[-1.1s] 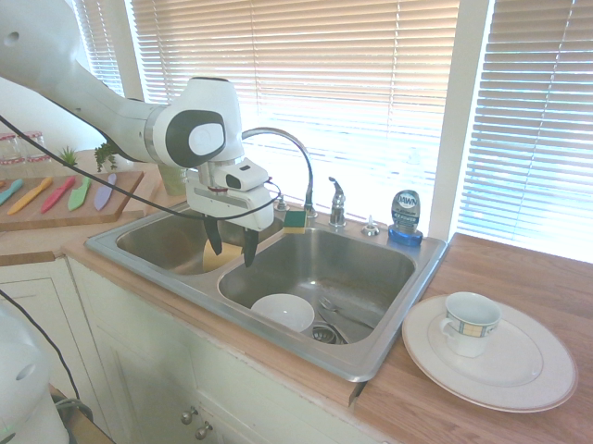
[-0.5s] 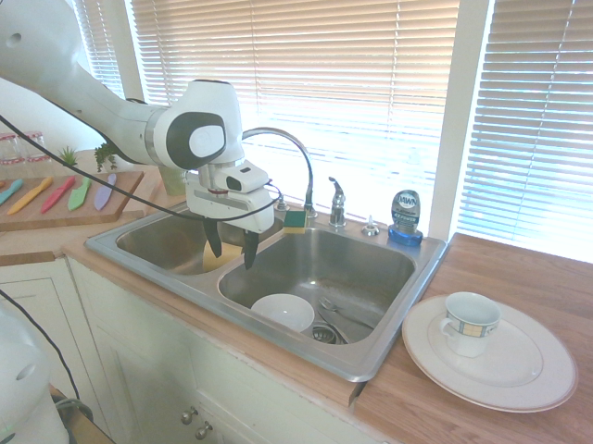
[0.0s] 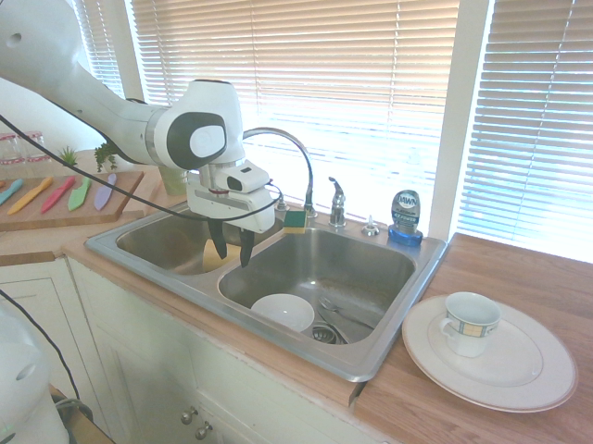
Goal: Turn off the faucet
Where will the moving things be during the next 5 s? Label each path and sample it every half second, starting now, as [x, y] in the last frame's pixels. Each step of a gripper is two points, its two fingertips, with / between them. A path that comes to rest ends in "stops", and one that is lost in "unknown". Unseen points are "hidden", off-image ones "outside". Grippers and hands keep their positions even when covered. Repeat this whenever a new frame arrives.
robot gripper: [223, 258]/[244, 267] [231, 261]/[239, 265] [250, 245]/[255, 247] [271, 224]/[275, 225] [297, 203]/[300, 204] [322, 184]/[325, 185] [331, 174]/[334, 175] [333, 181]/[336, 182] [331, 187]/[334, 189] [321, 198]/[324, 199] [299, 218]/[303, 219]

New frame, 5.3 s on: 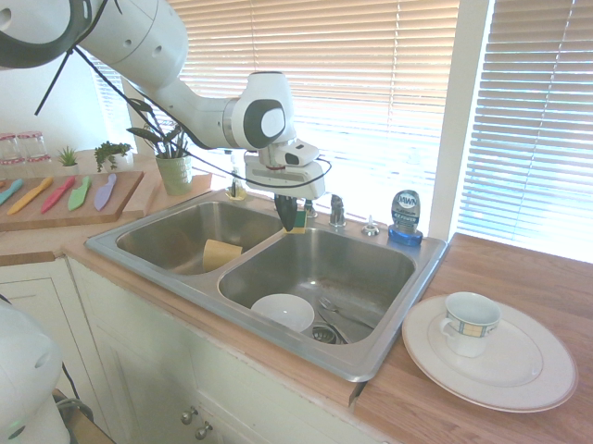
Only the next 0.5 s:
robot gripper: [286, 230]/[290, 231] [266, 239]/[271, 240]

